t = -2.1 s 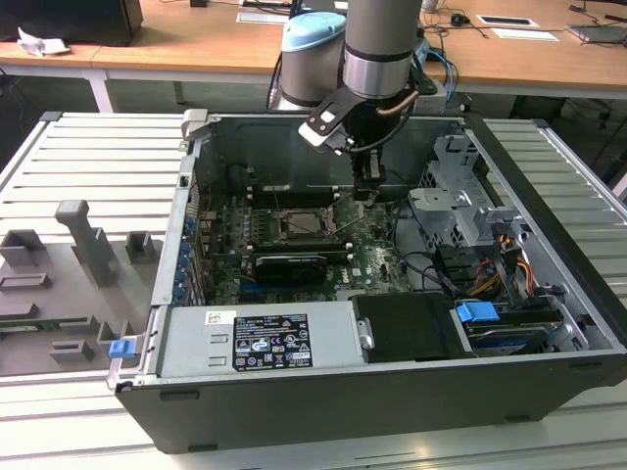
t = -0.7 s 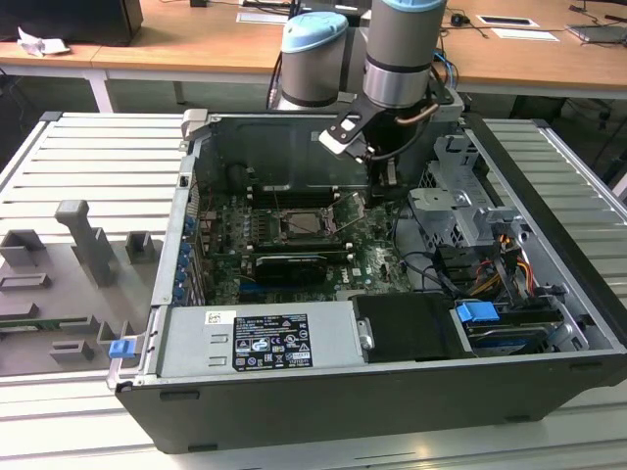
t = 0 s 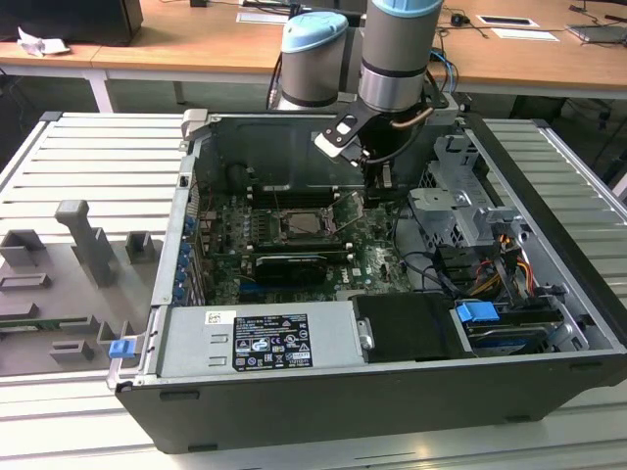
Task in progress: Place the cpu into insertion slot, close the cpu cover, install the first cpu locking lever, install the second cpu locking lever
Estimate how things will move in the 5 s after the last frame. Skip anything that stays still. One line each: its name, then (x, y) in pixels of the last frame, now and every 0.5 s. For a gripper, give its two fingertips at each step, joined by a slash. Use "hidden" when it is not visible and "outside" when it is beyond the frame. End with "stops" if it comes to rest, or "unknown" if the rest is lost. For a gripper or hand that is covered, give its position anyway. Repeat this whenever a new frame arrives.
metal CPU socket cover: (346, 212) (344, 211) (343, 211) (343, 211) (342, 210) (341, 210) (341, 209) (339, 209) (338, 208) (334, 208) (330, 207)
gripper: (371, 210)/(371, 210) (367, 209)/(367, 209) (366, 209)/(366, 209) (365, 209)/(365, 209) (364, 209)/(364, 209) (363, 209)/(363, 209) (361, 209)/(361, 209) (359, 209)/(359, 209) (358, 209)/(358, 209) (354, 209)/(353, 209) (348, 210)/(348, 209)

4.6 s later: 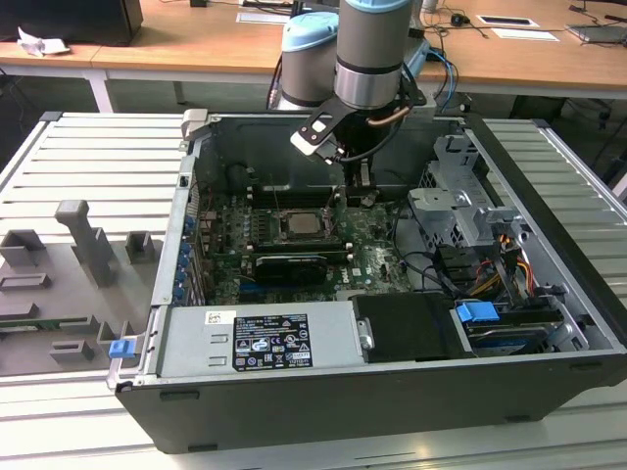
metal CPU socket cover: (333, 208) (329, 207) (324, 209) (317, 214) (310, 220) (305, 224) stops
gripper: (352, 210)/(352, 209) (347, 210)/(346, 209) (339, 210)/(339, 210) (328, 213)/(328, 213) (320, 217)/(320, 217) (311, 218)/(311, 217) (307, 218)/(307, 217) (305, 216)/(305, 216) (305, 215)/(305, 214) stops

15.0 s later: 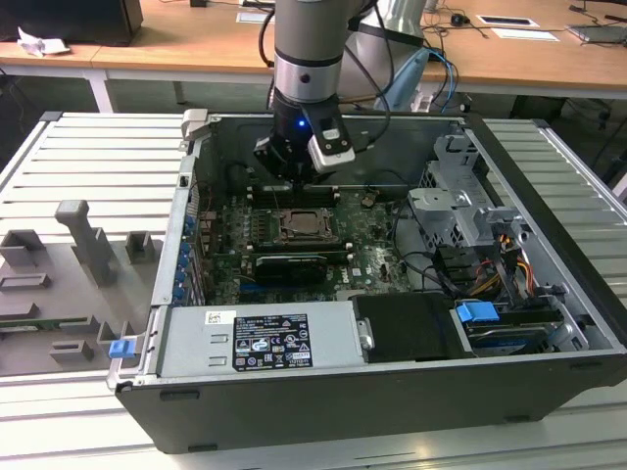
thin metal CPU locking lever: (275, 193) (275, 193) (275, 193) (275, 193) (275, 193) (275, 193) (275, 193) (286, 197) (297, 201) stops
gripper: (297, 204)/(297, 204) (293, 204)/(293, 204) (284, 200)/(283, 200) (276, 199)/(276, 199) (268, 200)/(267, 200) (265, 199)/(264, 199) (263, 192)/(262, 192) (279, 191)/(279, 191) (296, 193)/(296, 193) (296, 194)/(296, 194) (298, 198)/(298, 198)

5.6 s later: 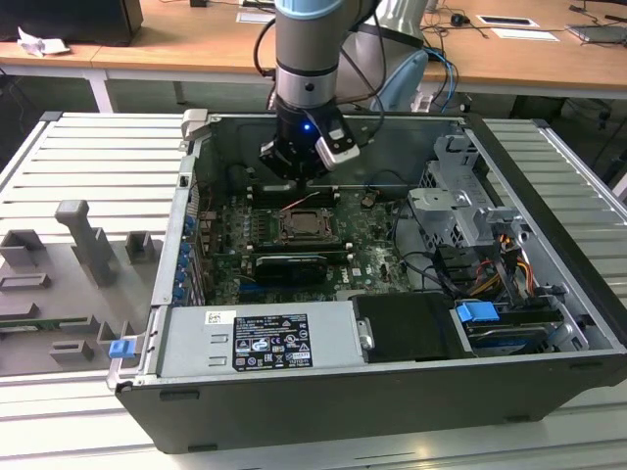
gripper: (300, 199)/(300, 199) (304, 199)/(303, 199) (308, 201)/(307, 201) (311, 204)/(310, 204) (311, 207)/(311, 207) stops

